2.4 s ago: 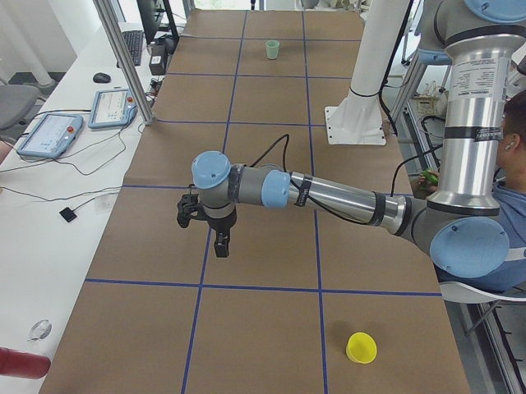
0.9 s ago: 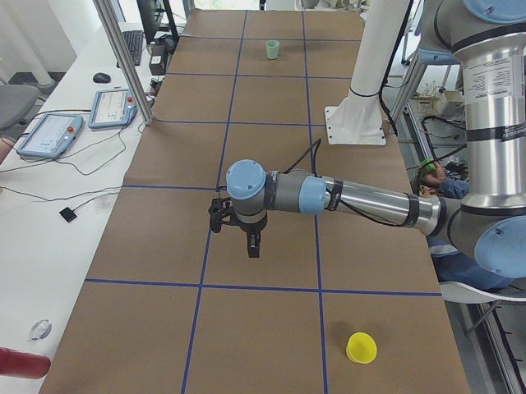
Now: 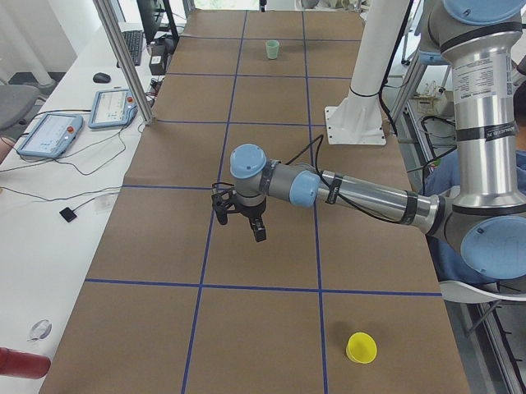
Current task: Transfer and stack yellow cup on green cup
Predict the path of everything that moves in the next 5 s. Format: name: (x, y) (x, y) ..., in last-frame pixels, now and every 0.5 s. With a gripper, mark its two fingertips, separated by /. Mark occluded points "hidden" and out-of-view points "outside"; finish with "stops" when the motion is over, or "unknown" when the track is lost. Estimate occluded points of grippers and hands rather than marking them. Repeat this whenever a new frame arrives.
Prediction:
robot's left gripper: (259, 239)/(251, 214) (263, 239)/(247, 220) (283, 258)/(260, 246) (310, 278)/(283, 272) (341, 293)/(312, 294) (354, 304)/(325, 306) (359, 318)/(330, 320) (367, 323)/(338, 325) (370, 336)/(341, 338) (371, 344)/(342, 346) (372, 355)/(343, 357)

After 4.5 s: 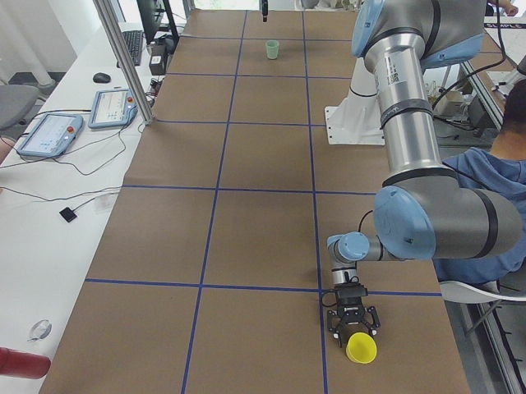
yellow cup: (361, 348) (362, 355) (365, 367) (322, 345) (279, 322) (233, 260) (214, 176) (201, 106) (217, 97) (234, 88) (239, 89)
robot's left gripper: (371, 345)/(342, 347) (372, 356)/(343, 358) (377, 378)/(353, 378) (375, 387)/(350, 385) (294, 337)/(276, 331) (223, 280)/(211, 270) (187, 175)/(187, 164) (200, 117)/(205, 107) (216, 97)/(224, 89) (231, 98)/(242, 91) (239, 101)/(251, 95)
robot's right gripper: (265, 24)/(264, 17) (265, 24)/(264, 18) (265, 24)/(264, 18) (264, 25)/(263, 18) (262, 27)/(261, 20) (262, 28)/(261, 22) (259, 28)/(257, 23) (257, 28)/(255, 23) (253, 27)/(251, 22) (249, 28)/(246, 24) (246, 33)/(245, 29)

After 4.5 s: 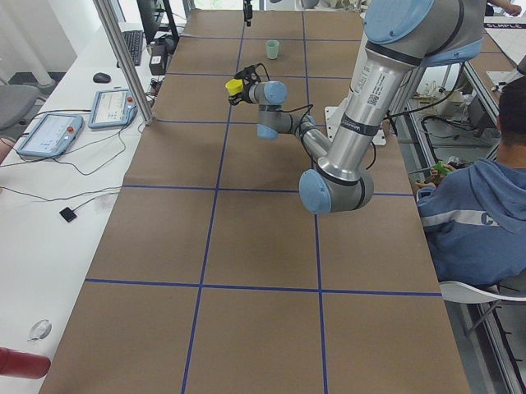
yellow cup: (235, 87) (239, 89) (243, 91) (246, 91) (252, 89) (260, 88) (266, 88) (270, 87) (273, 86) stops
robot's left gripper: (232, 98)/(243, 91) (239, 101)/(251, 96) (239, 103)/(252, 99) (242, 99)/(255, 97) (244, 97)/(258, 94) (255, 96)/(268, 93) (262, 97)/(275, 94) (265, 96)/(278, 93) (268, 95)/(281, 92) (271, 94)/(284, 91) (272, 92)/(285, 90)
robot's right gripper: (249, 28)/(246, 24) (246, 34)/(245, 30) (244, 40)/(244, 37) (247, 49)/(248, 46) (251, 56)/(253, 53) (258, 64)/(257, 62) (262, 74)/(259, 72) (271, 83)/(267, 80) (275, 87)/(272, 85) stops

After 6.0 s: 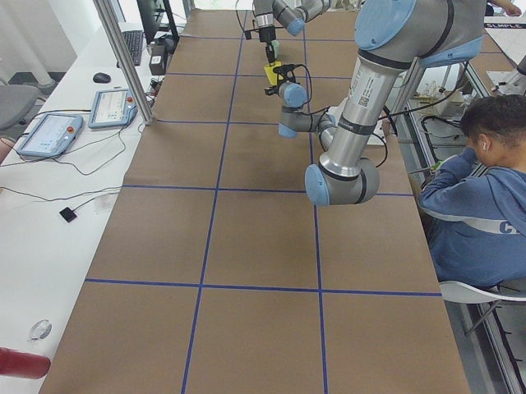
yellow cup: (273, 73) (271, 61) (269, 48) (267, 36) (268, 35) (269, 36) (270, 37) (271, 40) (272, 43) stops
robot's left gripper: (271, 88)/(289, 85) (268, 90)/(286, 86) (256, 92)/(273, 86) (254, 95)/(271, 88) (254, 95)/(271, 89) (254, 96)/(271, 90) (254, 96)/(271, 90) (254, 97)/(271, 90) (233, 111)/(249, 104) (191, 162)/(206, 154) (190, 181)/(202, 165)
robot's right gripper: (272, 71)/(272, 71) (262, 45)/(262, 45) (265, 33)/(265, 33) (268, 34)/(269, 33) (272, 34)/(272, 33) (272, 35)/(273, 35) (273, 35)/(273, 35) (272, 37)/(276, 33) (268, 34)/(274, 29) (263, 31)/(268, 27) (256, 31)/(261, 26)

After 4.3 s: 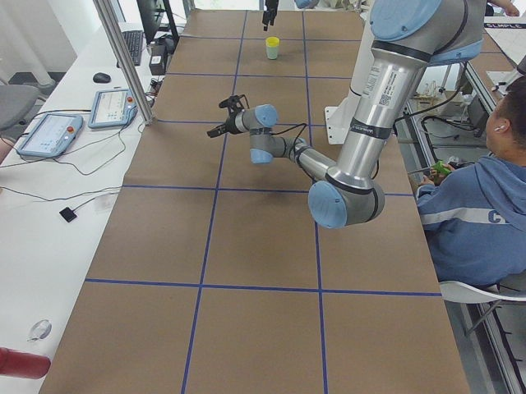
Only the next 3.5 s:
robot's left gripper: (208, 136)/(223, 128) (187, 178)/(201, 167) (193, 182)/(203, 163) (209, 205)/(219, 184) (220, 217)/(228, 194) (221, 220)/(229, 196) (217, 223)/(226, 199) (217, 219)/(225, 196)
robot's right gripper: (265, 33)/(271, 28) (260, 31)/(265, 27) (253, 27)/(257, 22) (247, 21)/(250, 16) (246, 19)/(247, 14) (244, 17)/(244, 11) stops

